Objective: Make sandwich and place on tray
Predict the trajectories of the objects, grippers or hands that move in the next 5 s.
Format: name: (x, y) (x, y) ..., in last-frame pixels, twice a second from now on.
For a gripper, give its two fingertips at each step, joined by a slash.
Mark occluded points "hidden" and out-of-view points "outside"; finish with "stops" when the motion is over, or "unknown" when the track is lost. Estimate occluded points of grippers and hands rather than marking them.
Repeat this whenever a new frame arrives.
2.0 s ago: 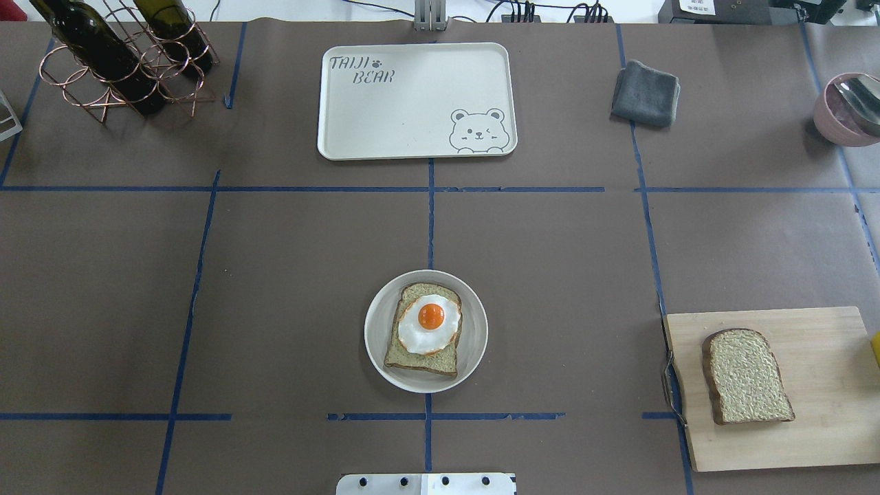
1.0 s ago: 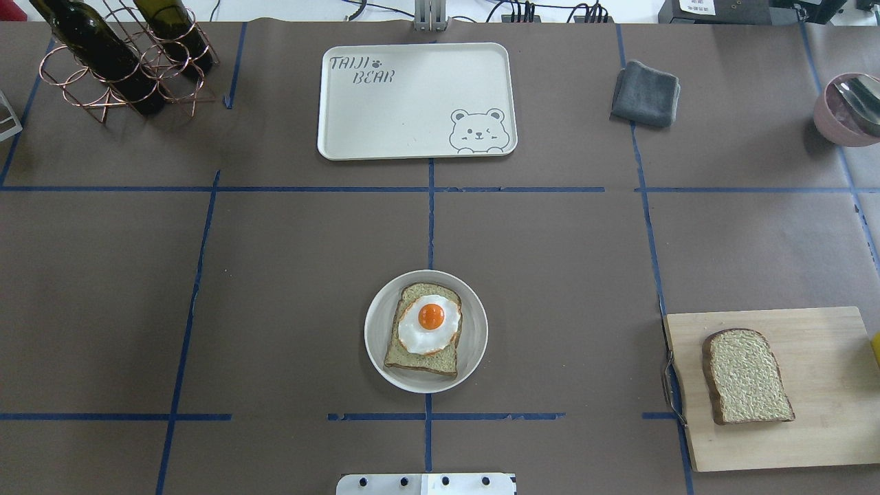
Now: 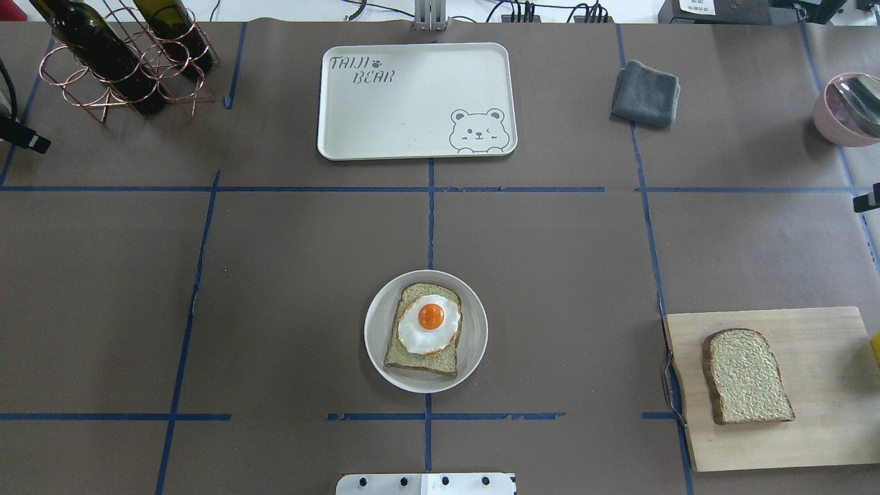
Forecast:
bread slice: (747, 377) (747, 377) (747, 377) (747, 377) (747, 377) (741, 379) (735, 382) (703, 353) (622, 301) (508, 290) (436, 311)
robot's left gripper: outside/(44, 147) (77, 156)/(124, 169) (121, 165)/(168, 174) (127, 165)/(175, 173) (127, 165)/(175, 173) (127, 165)/(174, 173) (128, 164)/(176, 171) (128, 163)/(176, 171) (134, 161)/(182, 168) (188, 185)/(235, 188) (222, 201)/(270, 201)
robot's right gripper: (854, 208)/outside (779, 277)/(829, 285) (747, 339)/(796, 344) (750, 358)/(796, 361) (753, 366)/(782, 368) (761, 370)/(766, 370) (755, 372)/(759, 372) (743, 353)/(745, 353) (645, 291)/(648, 291) (522, 271)/(524, 272) (454, 305)/(456, 305)

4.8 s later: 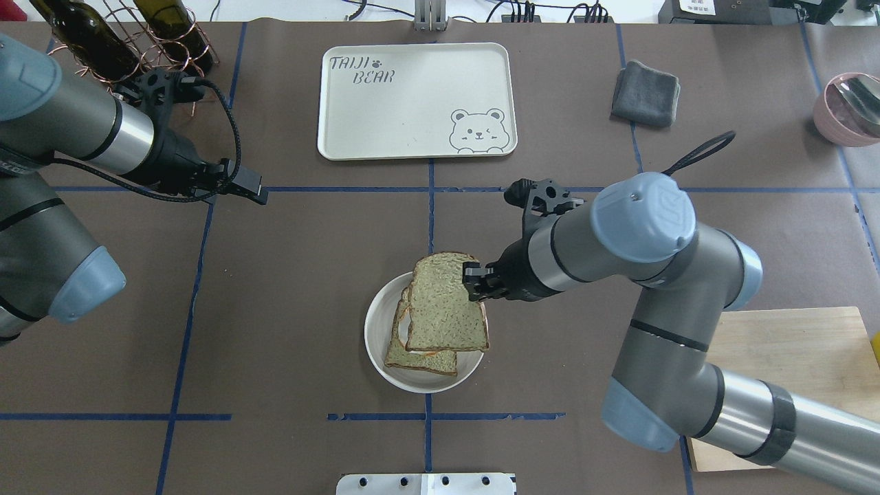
bread slice: (445, 304) (425, 319) (428, 322) (428, 320) (428, 320) (428, 320) (435, 310) (441, 298) (436, 209) (426, 127) (422, 108)
round white plate: (426, 331) (426, 331) (425, 331) (425, 331) (425, 331) (425, 331) (429, 321) (433, 308) (431, 221) (425, 146) (422, 126)
bread slice: (425, 330) (425, 330) (424, 330) (424, 330) (424, 330) (424, 329) (428, 319) (432, 306) (431, 221) (425, 144) (422, 125)
robot's left gripper: (216, 198)/(264, 199) (225, 203)/(273, 203) (275, 234)/(323, 233) (328, 286)/(367, 286) (355, 312)/(373, 313) (360, 322)/(376, 323) (367, 329)/(375, 330) (374, 309)/(376, 309) (370, 243)/(373, 242) (379, 178)/(380, 176) (380, 134)/(381, 132)
robot's right gripper: (472, 295)/(475, 295) (450, 313)/(453, 313) (440, 298)/(465, 301) (450, 235)/(501, 248) (474, 190)/(526, 208) (489, 170)/(541, 190) (496, 162)/(547, 183) (533, 149)/(584, 170) (600, 141)/(654, 145) (709, 130)/(763, 117) (794, 131)/(849, 113)

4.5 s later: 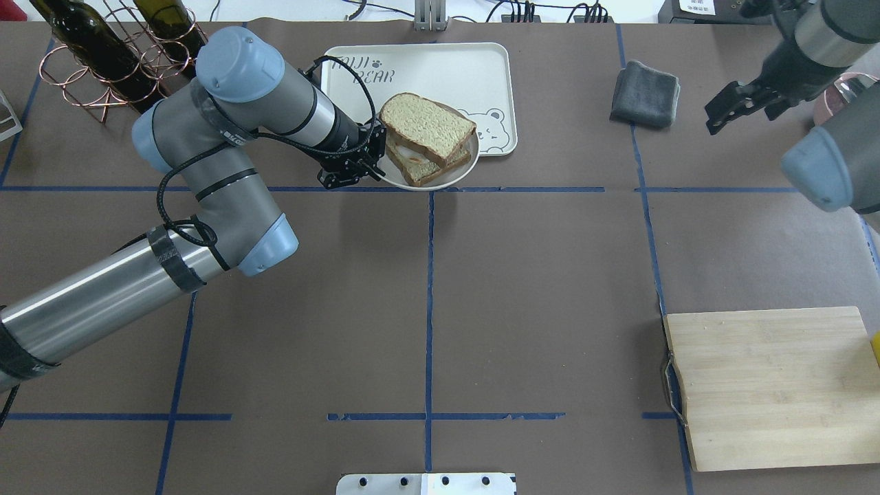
bread slice: (426, 127) (422, 108) (418, 89) (415, 73) (426, 84) stops
round white plate: (425, 146) (422, 126) (419, 107) (418, 90) (425, 98) stops
bread slice: (425, 144) (422, 125) (418, 106) (416, 89) (423, 99) stops
robot's left gripper: (379, 178)/(380, 176) (380, 134)/(381, 132) (380, 117)/(381, 115) (396, 130)/(397, 128) (375, 155)/(395, 128) (307, 153)/(343, 118) (194, 130)/(246, 111) (10, 91)/(72, 100) outside outside outside
robot's right gripper: (709, 130)/(763, 117) (794, 131)/(849, 113) (814, 143)/(869, 128) (817, 144)/(872, 131) (817, 138)/(871, 124) (821, 141)/(876, 126) (861, 157)/outside outside outside outside outside

